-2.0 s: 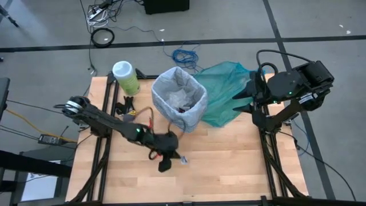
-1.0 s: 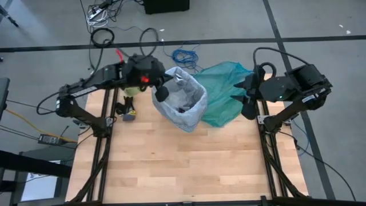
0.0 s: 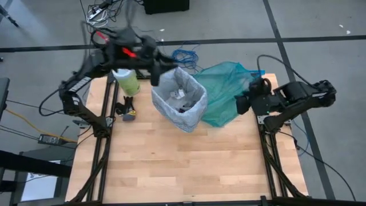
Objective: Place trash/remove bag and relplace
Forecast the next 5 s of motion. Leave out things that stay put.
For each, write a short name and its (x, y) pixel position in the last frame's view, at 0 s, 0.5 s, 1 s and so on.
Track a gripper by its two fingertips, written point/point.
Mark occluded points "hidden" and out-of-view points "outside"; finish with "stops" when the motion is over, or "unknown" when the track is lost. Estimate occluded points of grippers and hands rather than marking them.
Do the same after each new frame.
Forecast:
robot's left gripper: (176, 61)/(178, 66) (151, 75)/(154, 78) (149, 93)/(150, 94) (144, 99)/(144, 98) (147, 105)/(146, 104) (149, 101)/(148, 100) (151, 104)/(151, 102) (154, 105)/(154, 104) stops
robot's right gripper: (235, 97)/(242, 93) (218, 105)/(222, 103) (217, 95)/(221, 94) (216, 89)/(219, 89) (213, 88)/(216, 88) (212, 88)/(216, 88) stops

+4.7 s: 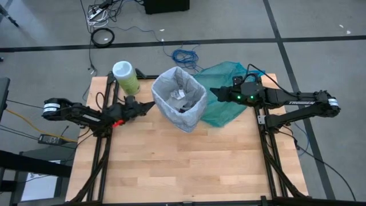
robot's left gripper: (156, 102)/(156, 102) (155, 106)/(155, 106) (152, 110)/(152, 110) (154, 116)/(153, 116) (157, 107)/(155, 107) (125, 91)/(125, 91) (139, 103)/(139, 103) (151, 115)/(151, 115) (150, 108)/(150, 108) (151, 108)/(150, 108) (154, 110)/(154, 109)
robot's right gripper: (210, 89)/(213, 89) (210, 90)/(213, 90) (209, 91)/(213, 91) (208, 95)/(211, 94) (208, 95)/(211, 94) (207, 99)/(209, 97) (206, 101)/(208, 99) (208, 95)/(213, 94) (204, 110)/(208, 108) stops

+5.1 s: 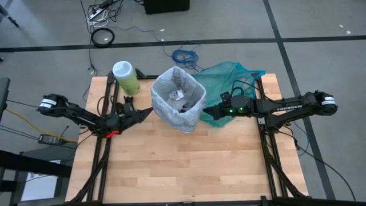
small white wrapper: (177, 95) (177, 95) (177, 95) (175, 96) (174, 97) (173, 98) (170, 101) (175, 94) hidden hidden hidden
pale blue trash bag: (178, 99) (179, 100) (179, 100) (178, 99) (178, 99) (177, 99) (174, 96) (173, 92) (154, 86) stops
white plastic bin: (178, 101) (179, 101) (179, 101) (178, 101) (178, 101) (177, 101) (174, 103) (172, 96) (156, 96) stops
robot's left gripper: (154, 109)/(154, 109) (158, 108)/(158, 107) (158, 105)/(158, 105) (163, 112)/(163, 112) (162, 116)/(162, 116) (162, 115)/(162, 115) (156, 102)/(156, 102) (147, 92)/(147, 92) (148, 92)/(148, 92) stops
robot's right gripper: (203, 110)/(206, 109) (203, 110)/(206, 108) (203, 111)/(205, 110) (201, 109)/(203, 108) (202, 107)/(202, 107) (193, 96)/(193, 96) (190, 99)/(190, 99) (191, 101)/(191, 101) (197, 95)/(198, 94) (196, 100)/(197, 97) (182, 111)/(184, 106)

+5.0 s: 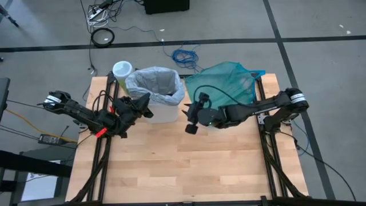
small white wrapper: hidden hidden hidden hidden hidden (164, 98) (164, 98) (164, 98) (163, 99) (163, 99) (161, 106)
pale blue trash bag: (155, 86) (155, 86) (154, 87) (154, 87) (163, 90) (166, 90) (166, 91) (166, 93) (167, 92) (167, 92) (166, 101)
robot's left gripper: (150, 94)/(150, 94) (151, 95)/(151, 95) (152, 94)/(151, 94) (152, 94)/(151, 94) (152, 94)/(152, 94) (152, 95)/(152, 94) (152, 95)/(152, 95) (151, 94)/(151, 94) (152, 98)/(152, 98) (153, 101)/(153, 100) (151, 107)/(151, 107)
robot's right gripper: (182, 111)/(184, 106) (177, 111)/(182, 101) (173, 111)/(176, 104) (177, 109)/(177, 108) (185, 113)/(185, 113) (184, 111)/(184, 111) (197, 91)/(198, 87) (197, 96)/(198, 93) (198, 85)/(200, 83) (189, 84)/(189, 84) (182, 100)/(182, 100)

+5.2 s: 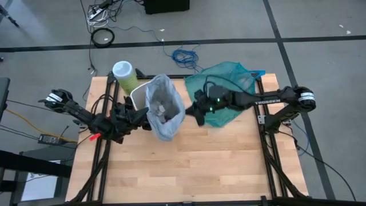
small white wrapper: (160, 110) (161, 111) (158, 113) (155, 109) (155, 102) (155, 102) hidden hidden hidden hidden hidden
pale blue trash bag: (165, 107) (165, 112) (163, 116) (158, 107) (158, 98) (159, 100) (159, 102) (160, 104) stops
white plastic bin: (156, 104) (156, 105) (148, 108) (145, 105) (148, 100) stops
robot's left gripper: (148, 109)/(148, 109) (148, 113)/(147, 113) (151, 135)/(151, 135) (150, 115)/(150, 115) (149, 105)/(149, 105) (154, 114)/(152, 115) (161, 120)/(157, 120) (164, 136)/(162, 135) (165, 146)/(164, 145) (162, 156)/(161, 155) (159, 141)/(158, 141)
robot's right gripper: (181, 112)/(181, 112) (184, 131)/(184, 131) (192, 105)/(192, 105) (190, 98)/(190, 98) (189, 100)/(190, 99) (189, 103)/(189, 102) (187, 97)/(187, 96) (187, 98)/(187, 96) (187, 107)/(188, 104) (181, 102)/(183, 96) (183, 117)/(183, 112)

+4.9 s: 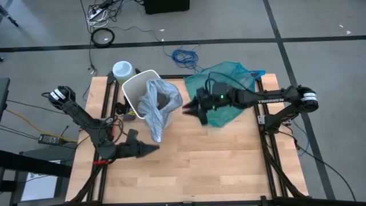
robot's left gripper: (160, 149)/(159, 148) (152, 141)/(150, 143) (142, 134)/(142, 136) (140, 128)/(142, 132) (132, 109)/(133, 111) (135, 114)/(136, 116) (135, 114)/(136, 116) (135, 111)/(137, 113) (136, 104)/(138, 105) stops
robot's right gripper: (182, 112)/(182, 108) (182, 123)/(182, 117) (175, 116)/(175, 110) (173, 109)/(174, 102) (175, 87)/(178, 82) (174, 90)/(175, 85) (170, 91)/(170, 88) (172, 85)/(172, 85) (175, 94)/(175, 94) (190, 81)/(190, 76) (188, 82)/(187, 77)

